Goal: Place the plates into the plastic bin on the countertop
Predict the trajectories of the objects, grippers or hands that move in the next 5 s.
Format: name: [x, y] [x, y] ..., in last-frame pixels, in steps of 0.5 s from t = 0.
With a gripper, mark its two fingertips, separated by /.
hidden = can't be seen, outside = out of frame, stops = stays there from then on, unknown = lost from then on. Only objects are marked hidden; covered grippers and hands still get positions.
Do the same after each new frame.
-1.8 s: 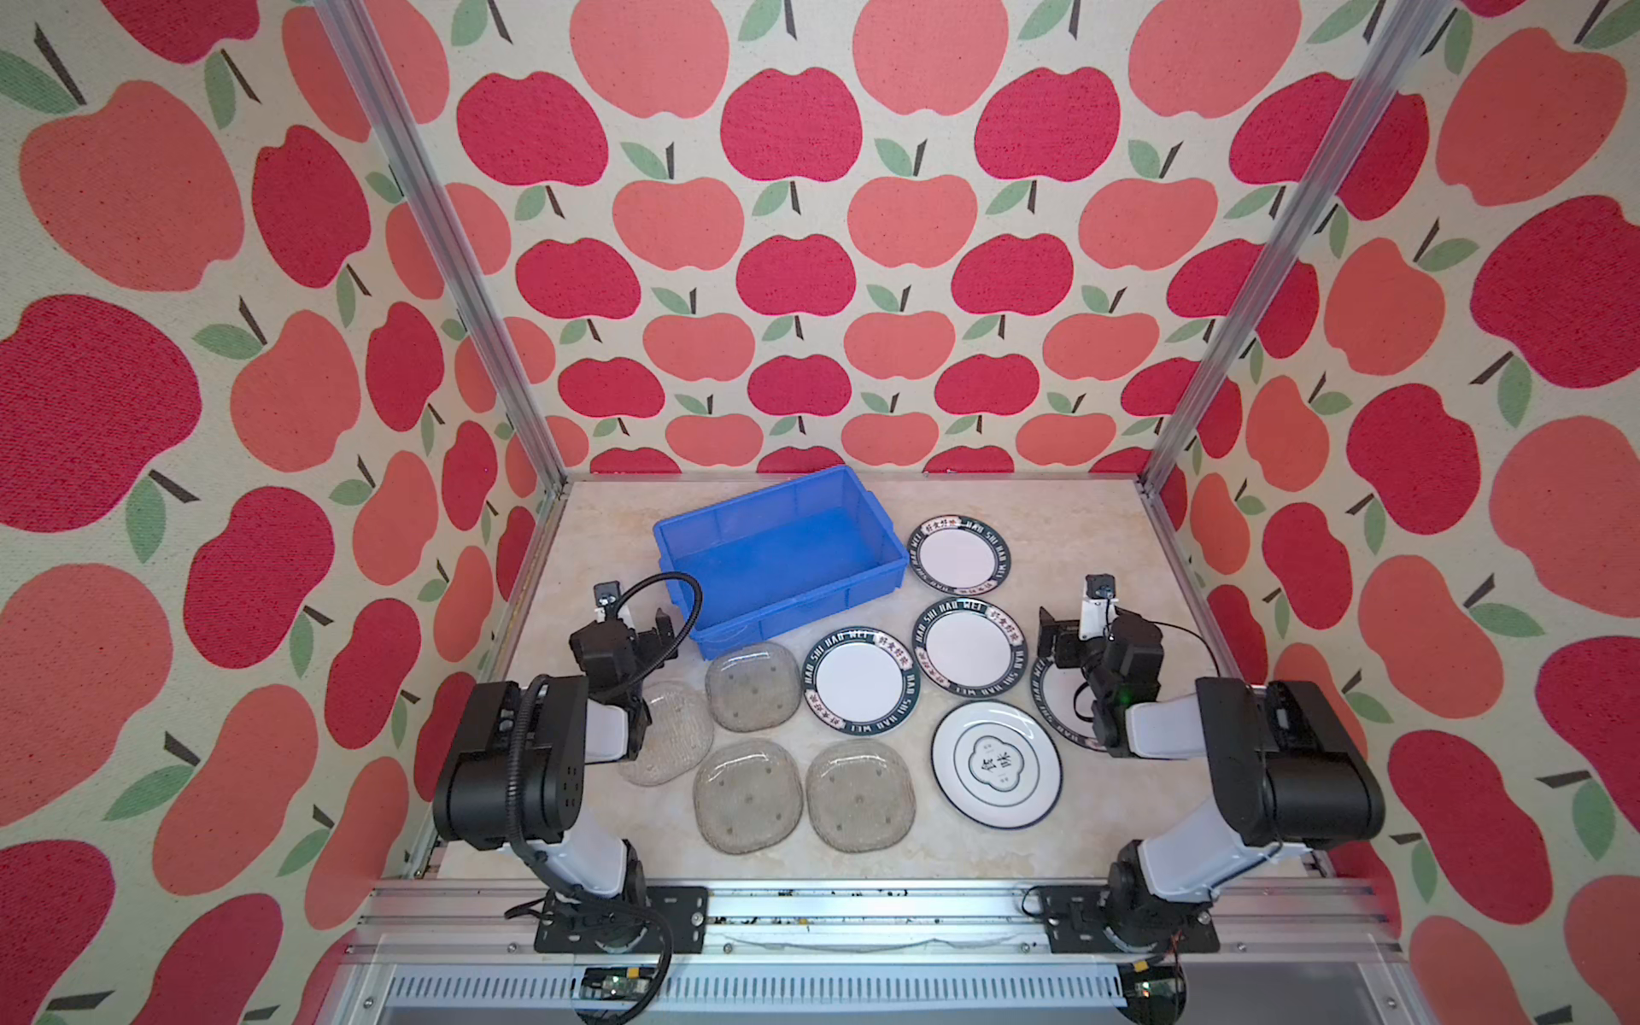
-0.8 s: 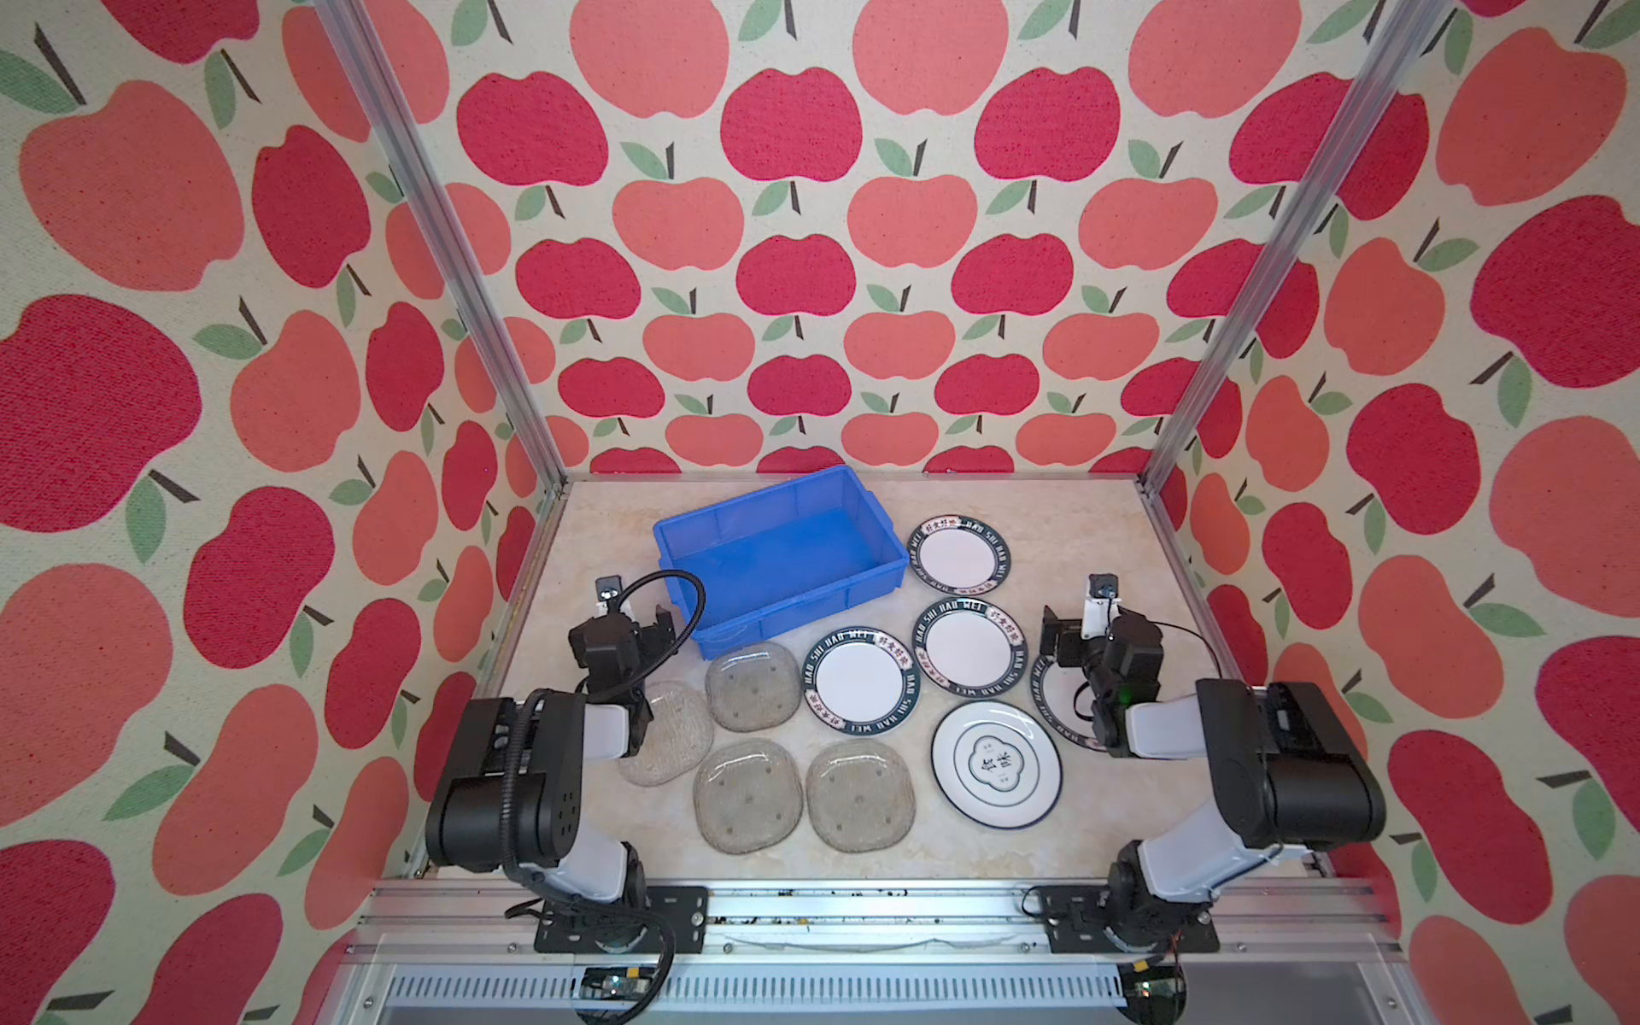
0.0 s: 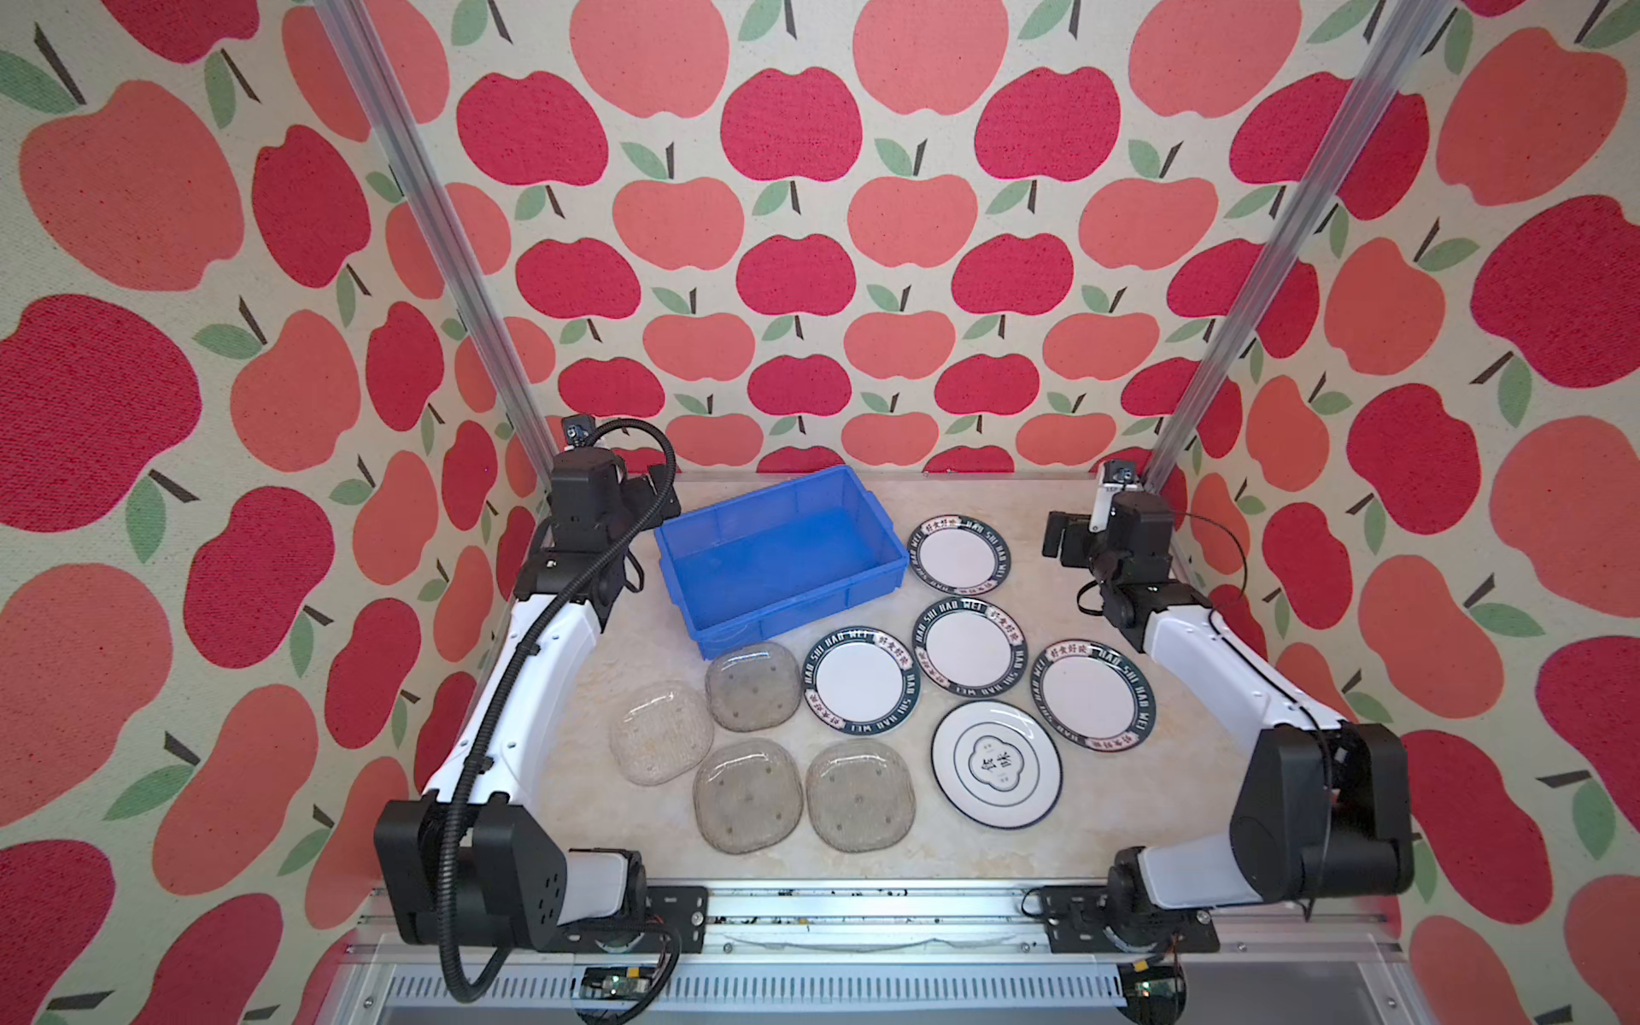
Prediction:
white plate with green lettered rim: [958, 553] [958, 553] [958, 553] [958, 553] [958, 553] [957, 552] [961, 519] [939, 472] [842, 494] [805, 510] [790, 515]
left gripper: [569, 471]/[664, 466] [717, 471]/[735, 501] [726, 470]/[750, 496] [729, 473]/[757, 495] [732, 476]/[761, 497] [736, 482]/[766, 504] [739, 487]/[771, 509] [740, 495]/[774, 515] [732, 498]/[768, 514] [732, 508]/[759, 518] [731, 518]/[750, 525]
right gripper: [1048, 512]/[1133, 515] [1049, 508]/[1066, 533] [1033, 530]/[1060, 553] [1014, 544]/[1041, 573] [1001, 551]/[1022, 576] [999, 555]/[1011, 567] [1008, 525]/[1015, 534] [991, 477]/[999, 487] [894, 485]/[905, 496] [855, 495]/[865, 505] [836, 495]/[846, 505]

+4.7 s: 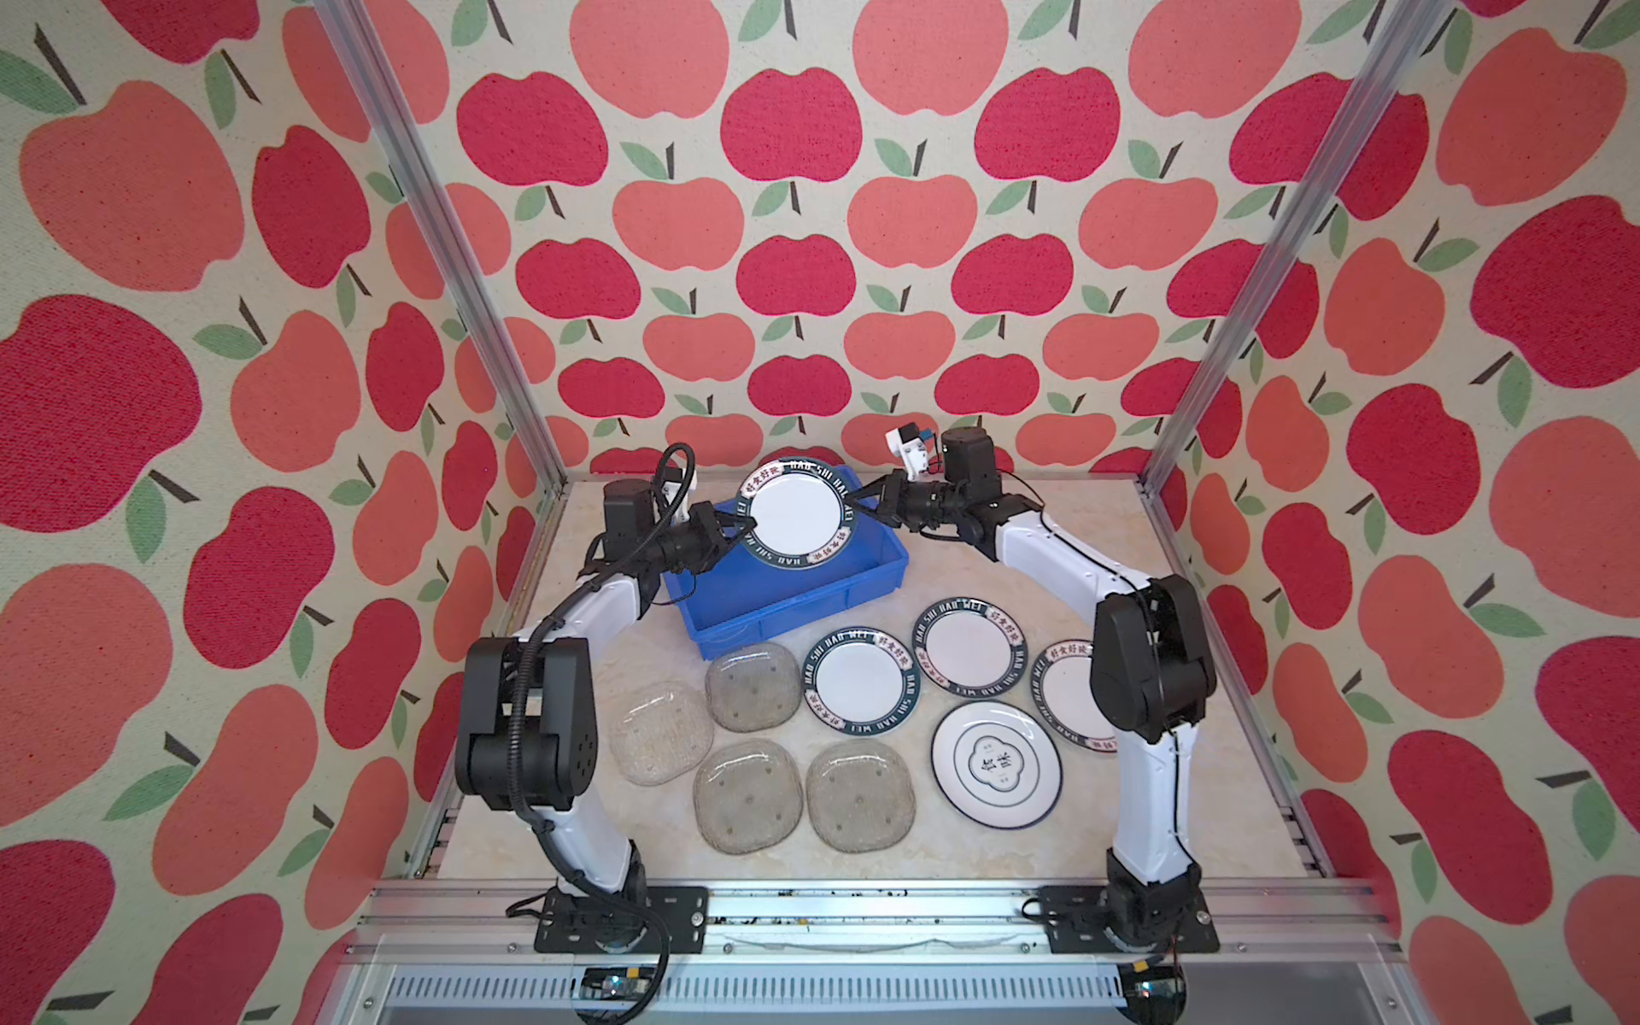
white plate with green lettered rim: [797, 512] [786, 517] [773, 527] [755, 561] [745, 577] stops
left gripper: [735, 515]/[756, 523] [729, 520]/[747, 527] [666, 511]/[699, 519] [662, 529]/[698, 541] [665, 536]/[700, 547] [671, 539]/[703, 550] [682, 540]/[713, 553] [698, 536]/[731, 553] [706, 536]/[735, 558] [656, 553]/[689, 570] [633, 607]/[669, 618]
right gripper: [846, 495]/[856, 505] [830, 495]/[840, 505] [812, 503]/[822, 511] [793, 534]/[801, 542] [780, 544]/[789, 551] [774, 544]/[786, 554] [774, 541]/[789, 556] [774, 541]/[789, 556] [774, 538]/[789, 556] [792, 494]/[816, 514] [771, 582]/[799, 600]

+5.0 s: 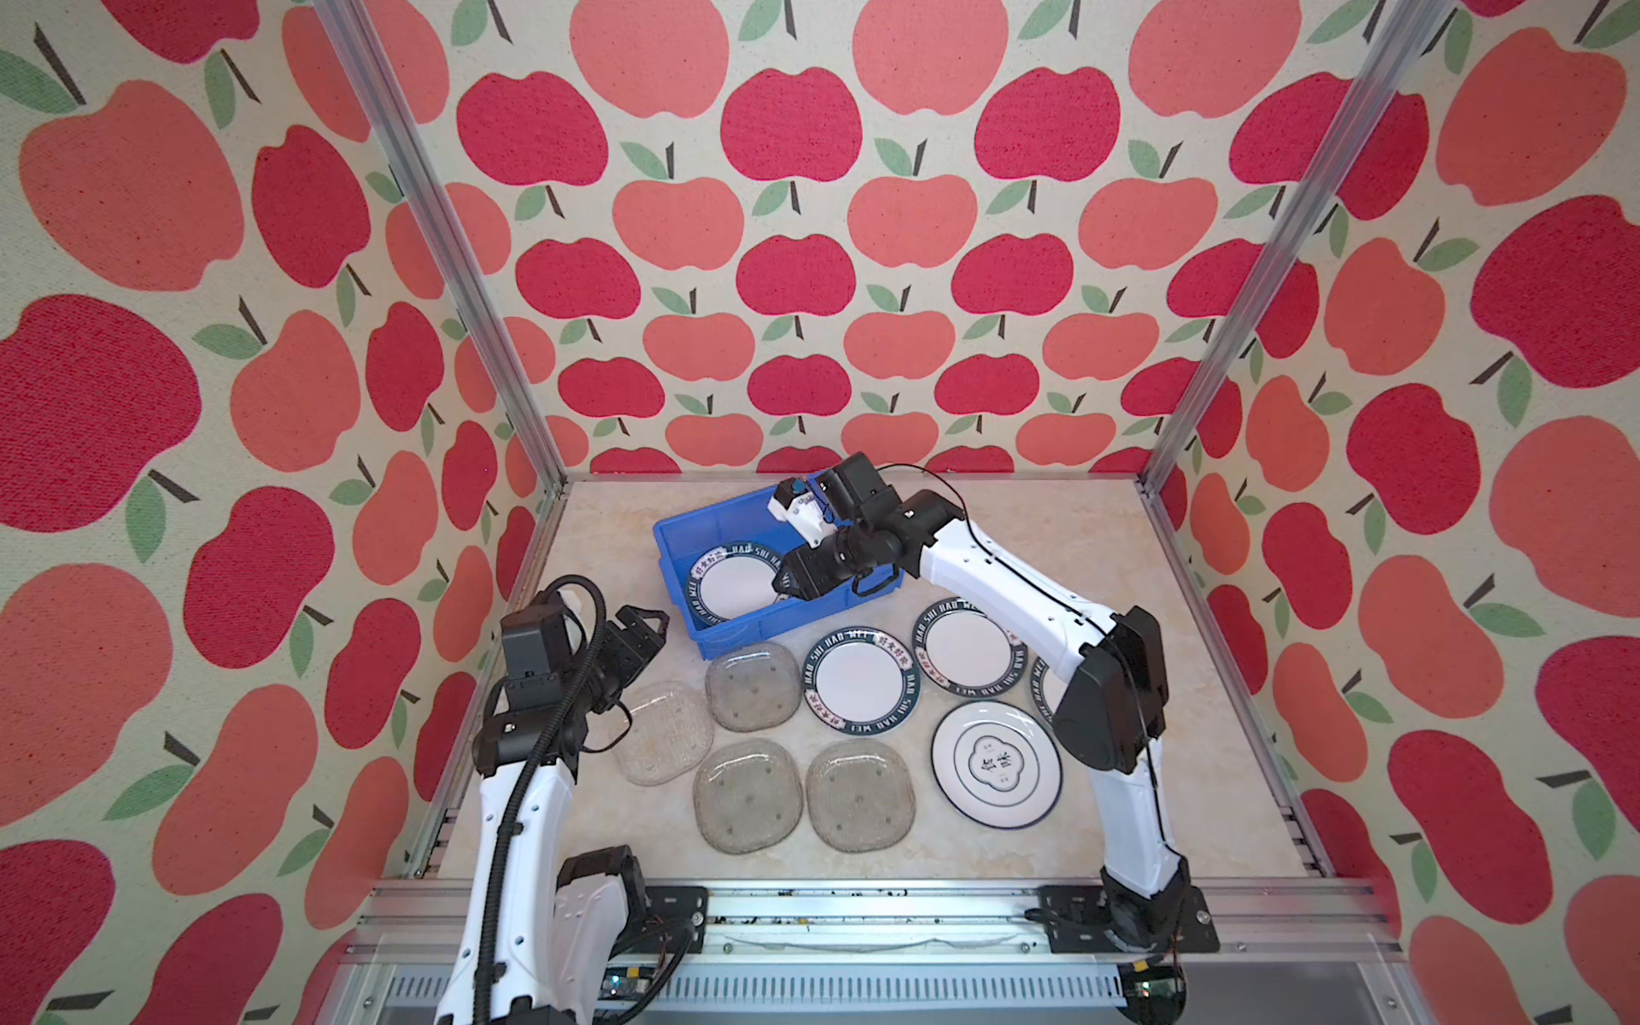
smoky glass plate: [753, 687] [753, 687] [753, 687] [753, 687] [753, 687] [753, 687] [753, 687] [755, 687] [761, 681] [771, 667] [775, 648]
left gripper: [633, 607]/[669, 618] [643, 625]/[684, 635] [653, 620]/[689, 633] [656, 618]/[694, 630] [656, 618]/[694, 630] [656, 618]/[694, 630] [656, 616]/[694, 628] [656, 613]/[694, 626] [660, 607]/[698, 620] [675, 607]/[712, 620] [689, 603]/[722, 616]
right gripper: [771, 582]/[799, 600] [787, 630]/[810, 653] [782, 646]/[802, 666] [779, 649]/[798, 668] [779, 651]/[794, 666] [779, 653]/[790, 664] [779, 653]/[789, 664] [783, 649]/[793, 660] [790, 637]/[800, 647] [802, 623]/[813, 633] [813, 605]/[825, 617]

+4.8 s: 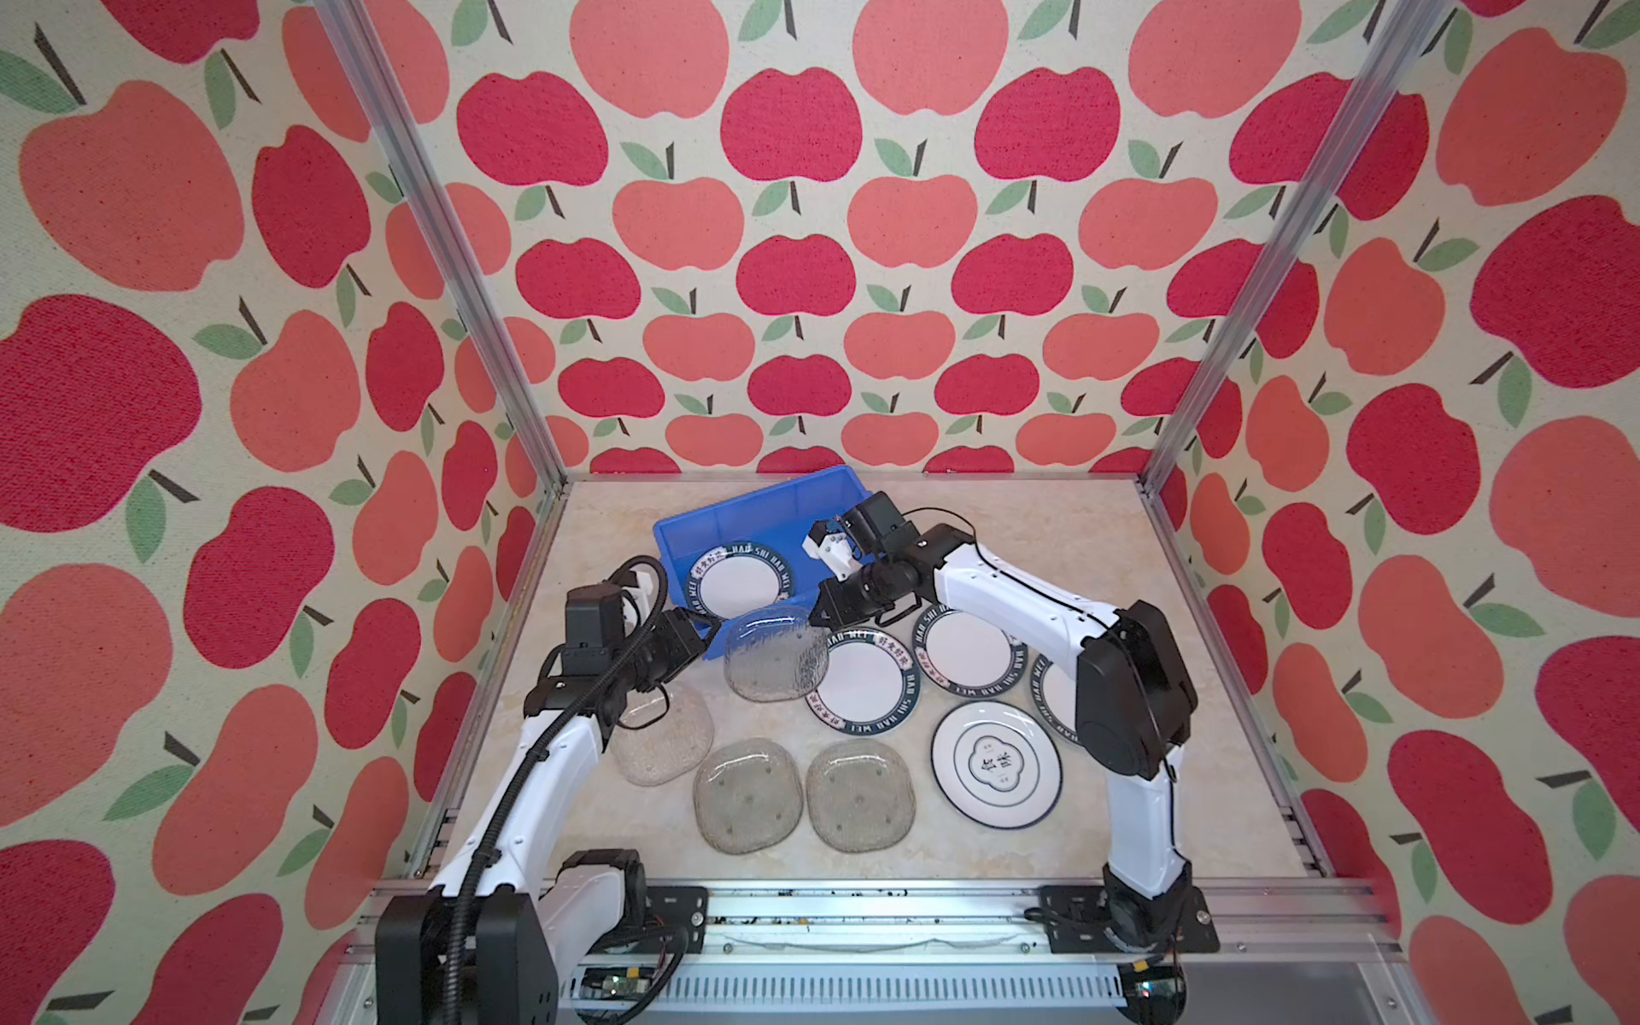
smoky glass plate: [776, 659] [774, 632] [771, 606] [769, 579] [800, 554] [824, 540] [829, 551] stops
left gripper: [684, 607]/[720, 620] [697, 597]/[724, 609] [710, 587]/[729, 598] [723, 577]/[733, 587] [761, 551]/[768, 562] [791, 537]/[795, 547] [796, 547]/[798, 557] [802, 536]/[807, 550] [810, 510]/[825, 538] [802, 471]/[820, 500] [812, 625]/[828, 661]
right gripper: [810, 615]/[820, 625] [817, 590]/[832, 604] [825, 565]/[844, 583] [833, 541]/[856, 561] [858, 517]/[881, 539] [876, 501]/[899, 524] [876, 504]/[899, 527] [873, 500]/[897, 523] [871, 492]/[897, 515] [879, 546]/[905, 569] [889, 730]/[917, 746]

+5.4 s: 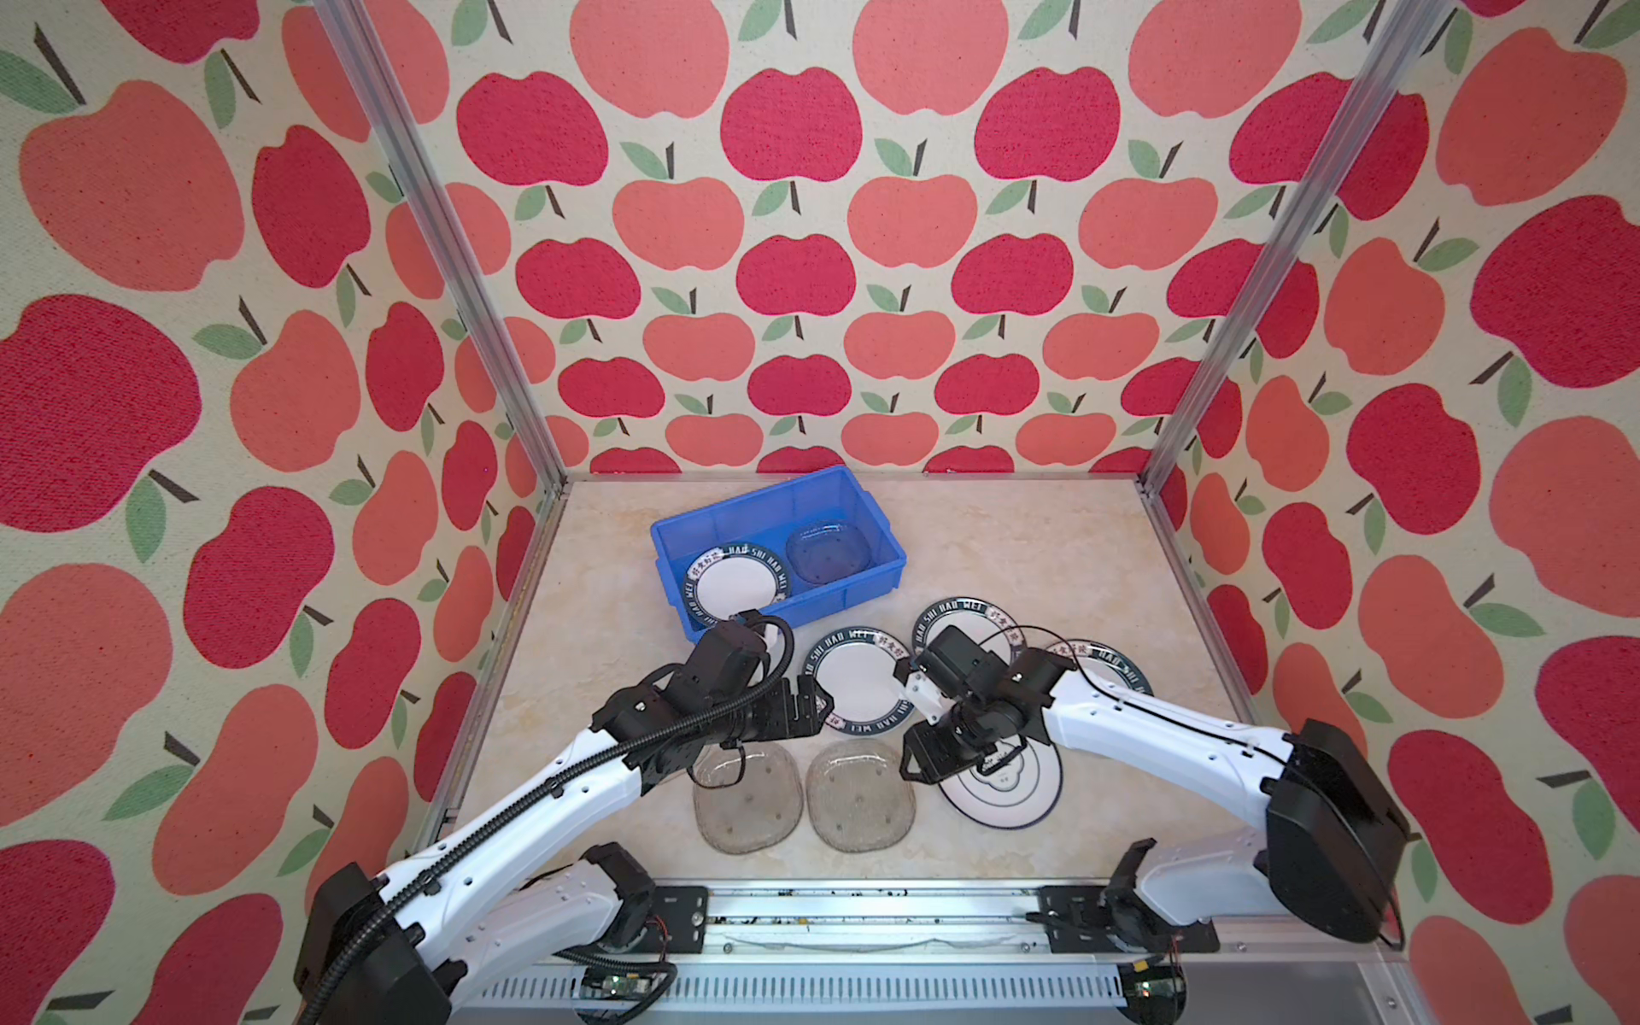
smoky glass plate: [861, 794] [861, 794] [861, 795] [858, 799] [858, 774] [864, 723] [861, 695] [856, 684] [837, 622] [807, 528] [818, 539]
left gripper: [817, 679]/[828, 715] [817, 671]/[830, 705] [810, 671]/[823, 702] [810, 669]/[823, 700] [805, 661]/[823, 689] [799, 651]/[820, 676] [797, 655]/[822, 679] [805, 669]/[815, 679] [787, 603]/[797, 613] [764, 518]/[771, 525] [776, 530]/[782, 538]
right gripper: [899, 769]/[928, 784] [889, 771]/[912, 784] [887, 769]/[907, 781] [897, 769]/[907, 776] [899, 741]/[910, 748] [905, 692]/[915, 702] [900, 675]/[911, 683] [897, 661]/[907, 671] [879, 586]/[906, 603] [928, 505]/[951, 528] [930, 501]/[953, 521]

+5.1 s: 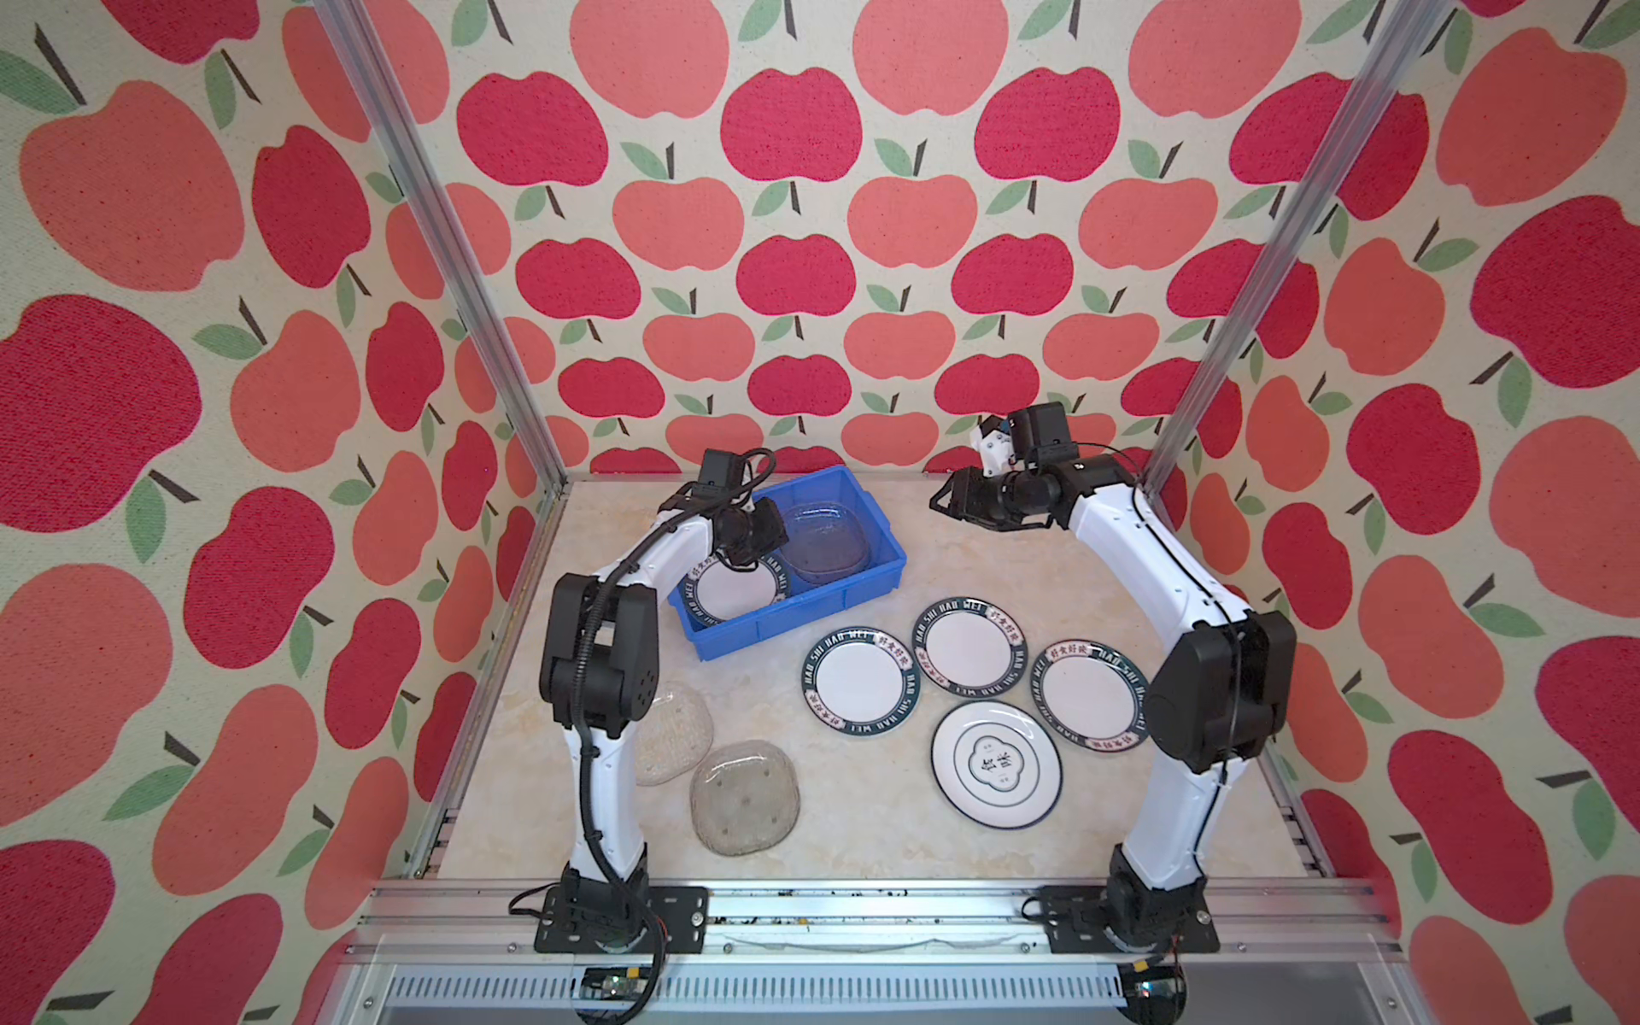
left gripper: [779, 533]/[784, 541] [782, 541]/[787, 548] [789, 537]/[796, 548] [797, 502]/[810, 525] [776, 495]/[797, 523] [748, 572]/[774, 595] [723, 636]/[757, 654] [713, 653]/[751, 671] stops
right gripper: [930, 500]/[953, 520] [933, 497]/[958, 518] [932, 497]/[958, 518] [930, 497]/[956, 518] [853, 577]/[884, 594] [807, 672]/[833, 688] [781, 731]/[799, 749] [779, 755]/[792, 768] stops

